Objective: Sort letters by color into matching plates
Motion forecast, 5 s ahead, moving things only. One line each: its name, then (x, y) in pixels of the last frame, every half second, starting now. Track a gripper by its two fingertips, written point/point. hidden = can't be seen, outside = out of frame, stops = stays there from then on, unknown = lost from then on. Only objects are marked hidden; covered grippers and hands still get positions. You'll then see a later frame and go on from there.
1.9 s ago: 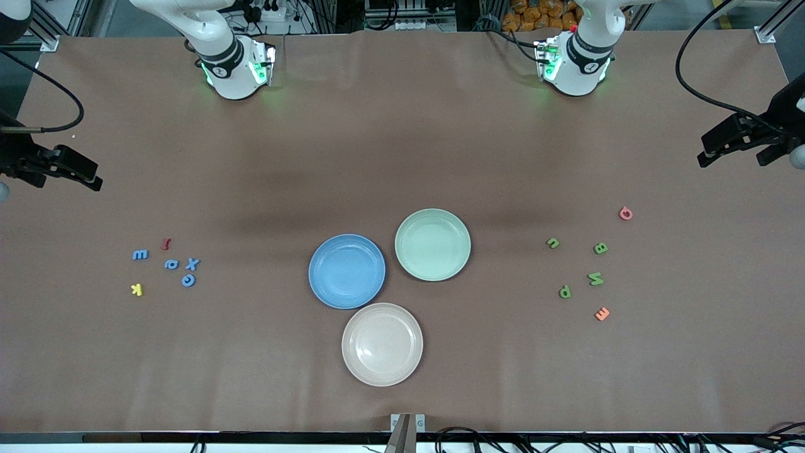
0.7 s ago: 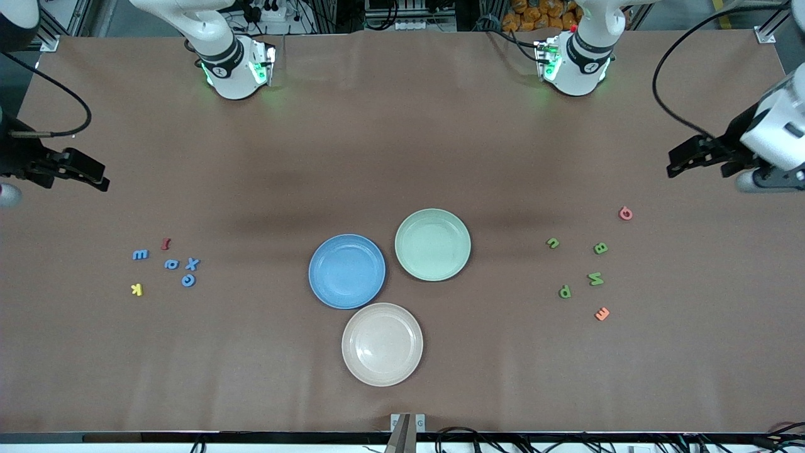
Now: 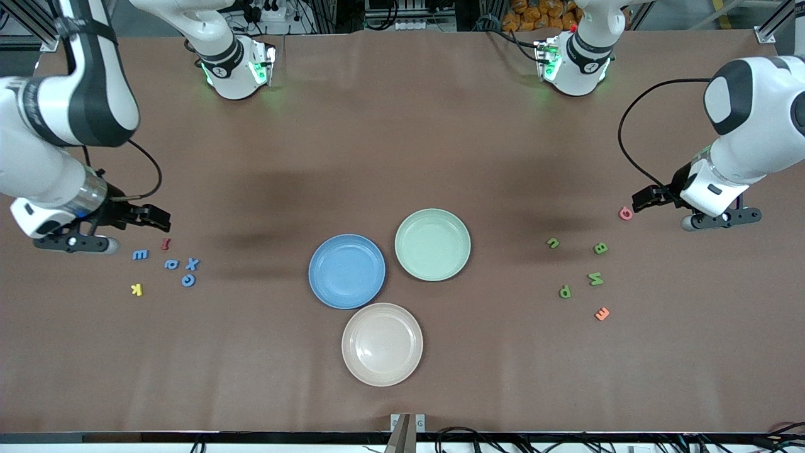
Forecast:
robot's left gripper: (636, 210)/(674, 205) (622, 227)/(654, 217) (613, 237)/(642, 225) (594, 247)/(622, 234) (598, 249)/(627, 236) (590, 251)/(618, 237) (587, 252)/(615, 237) stops
robot's right gripper: (126, 225)/(166, 227) (153, 234)/(187, 238) (168, 247)/(199, 253) (175, 256)/(204, 262) (177, 260)/(206, 266) (178, 261)/(206, 267) (181, 261)/(206, 267) (183, 260)/(207, 266) (185, 260)/(203, 265) stops

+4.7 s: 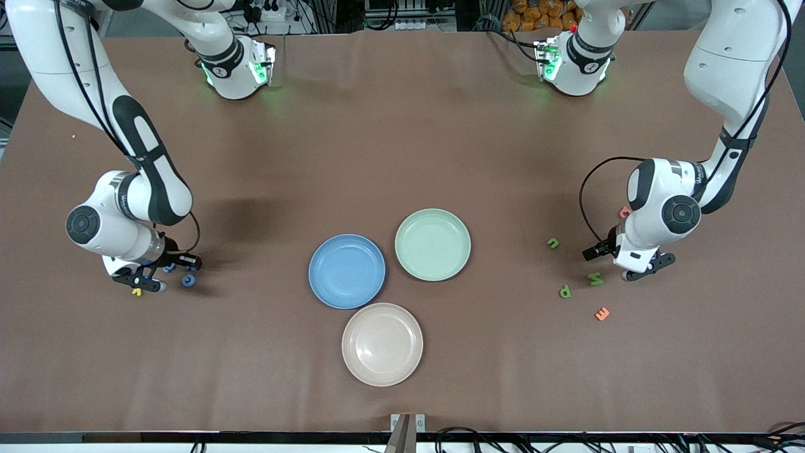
blue letter x: (192, 263) (203, 268) (219, 272) (278, 268) (334, 265) (345, 273) stops
robot's left gripper: (590, 256)/(617, 243) (585, 257)/(613, 244) (584, 257)/(611, 245) (591, 257)/(604, 251) (590, 259)/(601, 254) (556, 259)/(567, 255) (486, 249)/(497, 245) (441, 244)/(452, 240) (434, 249)/(458, 241) (459, 252)/(491, 244) (500, 260)/(532, 252)
robot's right gripper: (189, 262)/(199, 264) (190, 262)/(200, 264) (214, 273)/(226, 273) (267, 270)/(278, 268) (324, 266)/(335, 262) (328, 273)/(349, 265) (301, 283)/(334, 272) (249, 297)/(282, 283) (195, 301)/(228, 286) (173, 291)/(207, 281) (177, 285)/(210, 278)

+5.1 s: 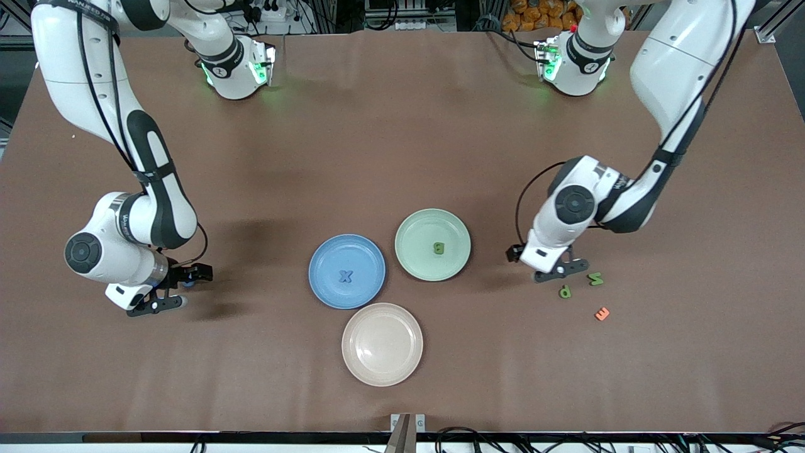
round blue letter: (189, 281) (189, 281) (189, 281) (189, 281) (188, 281) (185, 281) (217, 280) (250, 279) (282, 274) (312, 267) (340, 260)
robot's left gripper: (516, 260)/(548, 251) (571, 261)/(597, 244) (551, 257)/(574, 237) (544, 256)/(566, 236) (541, 255)/(562, 235) (541, 255)/(562, 235) (541, 256)/(562, 237) (549, 252)/(556, 246) (547, 253)/(554, 247) (517, 259)/(523, 254) (462, 254)/(469, 248)
robot's right gripper: (177, 285)/(210, 277) (167, 285)/(199, 278) (167, 284)/(199, 278) (173, 282)/(196, 277) (176, 282)/(194, 278) (180, 281)/(192, 278) (185, 282)/(198, 280) (227, 281)/(240, 280) (294, 272)/(306, 271) (328, 259)/(341, 259) (318, 259)/(350, 257)

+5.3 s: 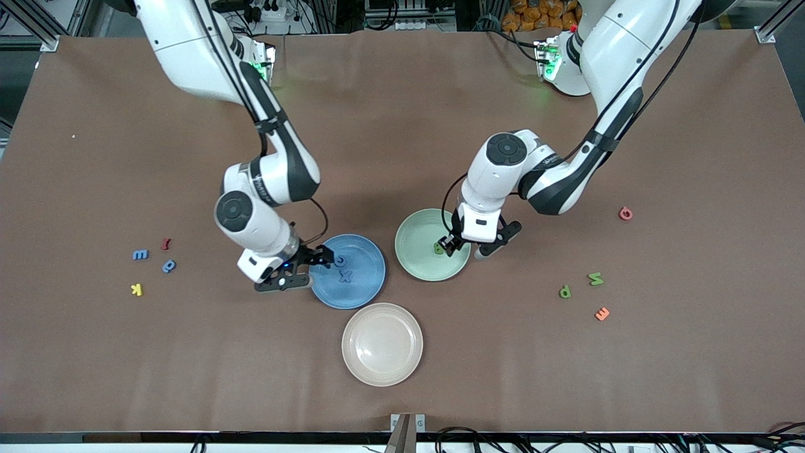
robot's left gripper: (447, 254)/(455, 248) (454, 264)/(478, 248) (497, 274)/(527, 259) (539, 281)/(573, 273) (559, 288)/(592, 283) (556, 290)/(588, 284) (552, 286)/(584, 279) (554, 287)/(586, 280) (553, 290)/(585, 282) (553, 293)/(584, 285) (559, 295)/(572, 292)
robot's right gripper: (295, 270)/(328, 265) (250, 284)/(283, 279) (205, 284)/(237, 285) (185, 277)/(214, 287) (171, 269)/(197, 286) (149, 263)/(173, 281) (151, 260)/(174, 278) (159, 257)/(182, 275) (166, 258)/(186, 272) (165, 258)/(181, 268) (164, 259)/(176, 265)

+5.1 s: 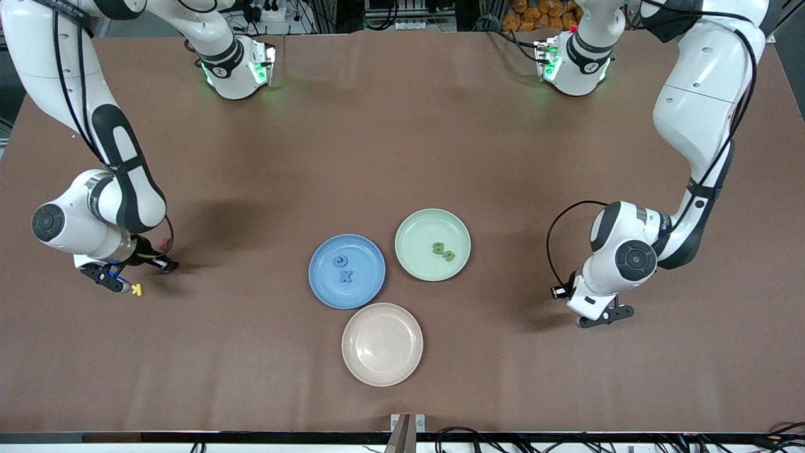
blue letter g: hidden hidden (167, 269) (200, 278) (240, 285) (300, 274) (347, 263) (365, 259) stops
robot's left gripper: (560, 296)/(571, 293) (555, 298)/(564, 294) (485, 279)/(495, 275) (444, 245)/(454, 242) (448, 250)/(478, 237) (502, 272)/(534, 260) (548, 276)/(581, 265) (572, 278)/(605, 272) (579, 276)/(611, 271) (584, 276)/(616, 270) (584, 279)/(616, 273)
robot's right gripper: (165, 259)/(176, 265) (166, 261)/(174, 265) (168, 262)/(175, 266) (191, 273)/(200, 274) (236, 281)/(245, 280) (292, 279)/(301, 276) (338, 270)/(347, 265) (337, 274)/(361, 261) (291, 297)/(322, 280) (230, 311)/(260, 290) (168, 311)/(202, 293)

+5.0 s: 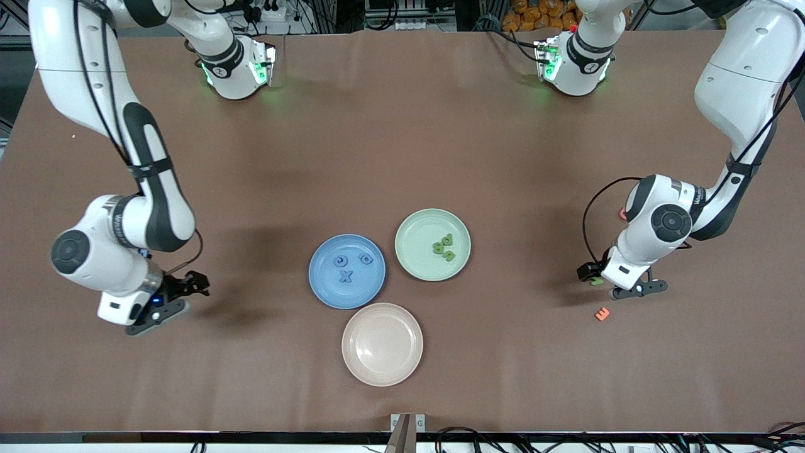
green letter N: (595, 278) (595, 278) (589, 279) (584, 279) (554, 276) (494, 263) (444, 242) (443, 249) stops
robot's left gripper: (585, 279)/(616, 273) (582, 281)/(613, 274) (588, 282)/(604, 279) (586, 283)/(598, 280) (552, 281)/(563, 278) (484, 266)/(495, 261) (439, 243)/(451, 239) (436, 253)/(467, 242) (472, 268)/(506, 255) (545, 273)/(582, 259) (592, 245)/(632, 236)
robot's right gripper: (173, 311)/(206, 293) (117, 308)/(152, 290) (100, 303)/(135, 291) (104, 285)/(132, 289) (121, 256)/(136, 280) (128, 247)/(135, 278) (118, 246)/(124, 278) (124, 238)/(126, 269) (128, 236)/(130, 266) (135, 239)/(136, 269) (140, 240)/(141, 268)

